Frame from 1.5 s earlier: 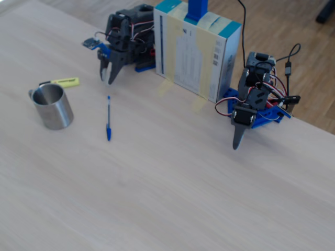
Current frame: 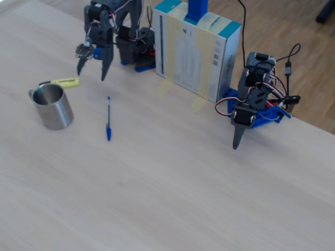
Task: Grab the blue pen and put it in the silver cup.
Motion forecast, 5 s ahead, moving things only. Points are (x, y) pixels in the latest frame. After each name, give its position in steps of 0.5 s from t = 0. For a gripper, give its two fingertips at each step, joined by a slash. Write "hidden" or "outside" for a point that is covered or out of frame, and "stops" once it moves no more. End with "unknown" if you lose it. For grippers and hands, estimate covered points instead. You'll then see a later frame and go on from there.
gripper: (98, 86)/(91, 80) (97, 95)/(87, 89) (103, 105)/(92, 99) (111, 114)/(99, 108) (113, 125)/(101, 119) (115, 129)/(104, 123) (115, 130)/(104, 124) (118, 131)/(107, 125) (118, 131)/(113, 127) (118, 130)/(117, 129) (118, 130)/(117, 129)

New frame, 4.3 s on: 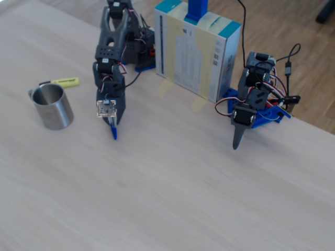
blue pen: (111, 118) (113, 118) (113, 118) (115, 109) (106, 98) (96, 94) (89, 72) (78, 52) (64, 42) (52, 37) (42, 35)
gripper: (119, 130)/(116, 128) (118, 130)/(117, 129) (118, 130)/(117, 129) (118, 122)/(117, 121) (106, 111)/(105, 110) (98, 100)/(97, 100) (88, 69)/(87, 69) (78, 42)/(76, 44) (60, 31)/(59, 32) (42, 18)/(41, 20) (31, 9)/(29, 11)

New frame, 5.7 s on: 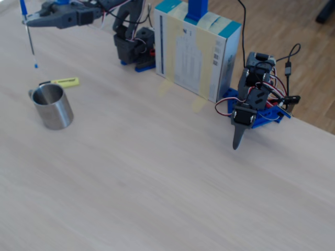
blue pen: (29, 32) (31, 46) (33, 59) (32, 70) (37, 80) (43, 87) (48, 90) (50, 91) (51, 92) (49, 96) (45, 102)
gripper: (22, 19)/(21, 20) (26, 33)/(25, 34) (26, 52)/(25, 53) (24, 61)/(23, 61) (29, 75)/(28, 75) (36, 83)/(36, 83) (41, 87)/(41, 87) (45, 89)/(44, 89) (45, 89)/(45, 90) (44, 90)/(43, 91) (42, 83)/(38, 86)

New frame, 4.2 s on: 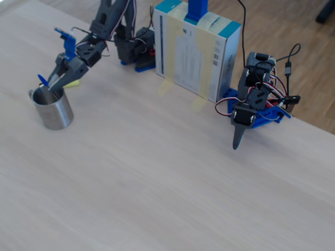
blue pen: (51, 92) (48, 98) (44, 104) stops
gripper: (45, 89)/(45, 90) (45, 91)/(43, 92) (41, 78)/(36, 82) (50, 76)/(45, 83) (54, 71)/(47, 80) (59, 68)/(53, 77) (67, 70)/(62, 77) (69, 69)/(64, 76) (71, 73)/(67, 79) (78, 79)/(76, 82) (86, 84)/(86, 83)

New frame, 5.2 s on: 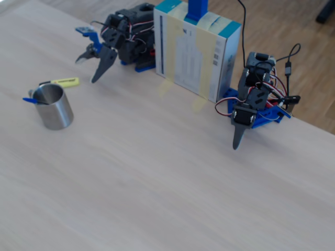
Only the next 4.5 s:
gripper: (87, 84)/(87, 82) (97, 86)/(97, 80) (102, 85)/(103, 78) (104, 85)/(104, 77) (104, 86)/(104, 83) stops

